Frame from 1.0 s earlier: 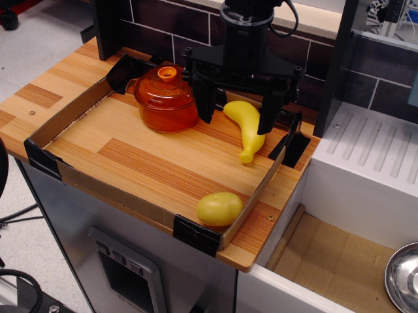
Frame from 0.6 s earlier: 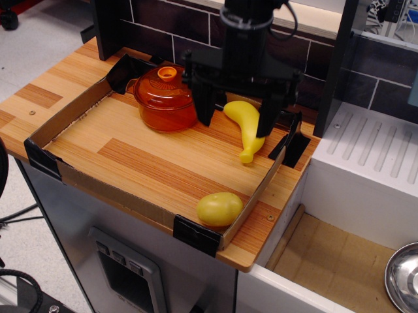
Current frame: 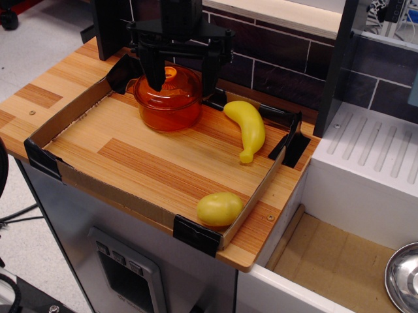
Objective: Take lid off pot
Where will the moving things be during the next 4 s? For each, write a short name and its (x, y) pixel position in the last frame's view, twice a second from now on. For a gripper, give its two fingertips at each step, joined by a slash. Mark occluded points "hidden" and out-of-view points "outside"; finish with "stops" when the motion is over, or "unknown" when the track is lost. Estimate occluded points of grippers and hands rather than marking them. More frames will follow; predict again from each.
orange transparent pot lid: (167, 88) (167, 88) (167, 88) (168, 88) (168, 89) (165, 108) (161, 127) (172, 157) (177, 168)
black robot gripper: (157, 90)/(208, 96) (149, 79)/(196, 82) (141, 77)/(187, 80) (151, 81)/(180, 83) (155, 83)/(178, 84) (151, 101)/(175, 103) (146, 119)/(171, 122) (157, 150)/(180, 155) (150, 155)/(194, 164)

